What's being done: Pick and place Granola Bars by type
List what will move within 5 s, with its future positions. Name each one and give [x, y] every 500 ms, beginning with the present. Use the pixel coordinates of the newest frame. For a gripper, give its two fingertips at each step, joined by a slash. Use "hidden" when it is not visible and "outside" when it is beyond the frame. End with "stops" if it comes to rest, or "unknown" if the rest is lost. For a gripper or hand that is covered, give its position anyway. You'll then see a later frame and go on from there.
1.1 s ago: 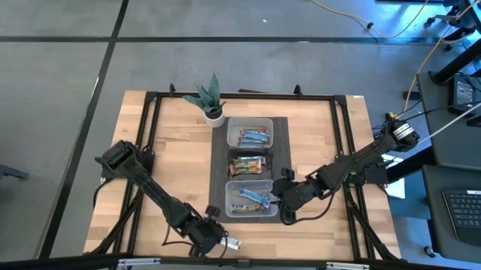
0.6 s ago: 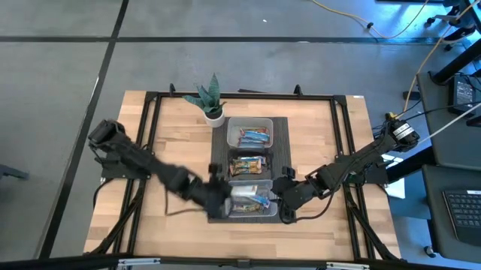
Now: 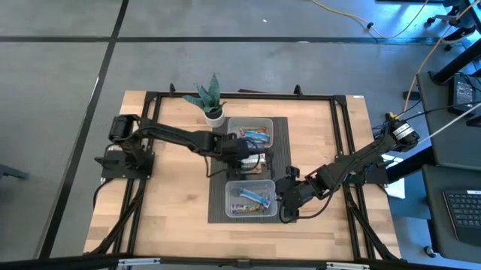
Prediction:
white-wrapped granola bar: [251, 158] [250, 159] [248, 169] [247, 176] stops
robot's left gripper: [242, 159]/[242, 164] [241, 158]/[242, 164] [240, 161]/[240, 169] [233, 162]/[232, 171] [208, 152]/[207, 161] [198, 151]/[197, 159] [193, 149]/[192, 156] [191, 145]/[190, 153] [190, 134]/[193, 141] [191, 135]/[193, 142] [181, 122]/[186, 127]
robot's right gripper: [277, 201]/[278, 191] [278, 201]/[278, 191] [278, 201]/[278, 191] [283, 196]/[284, 186] [290, 175]/[289, 167] [296, 170]/[293, 162] [303, 169]/[299, 161] [302, 160]/[301, 151] [302, 146]/[303, 137] stops

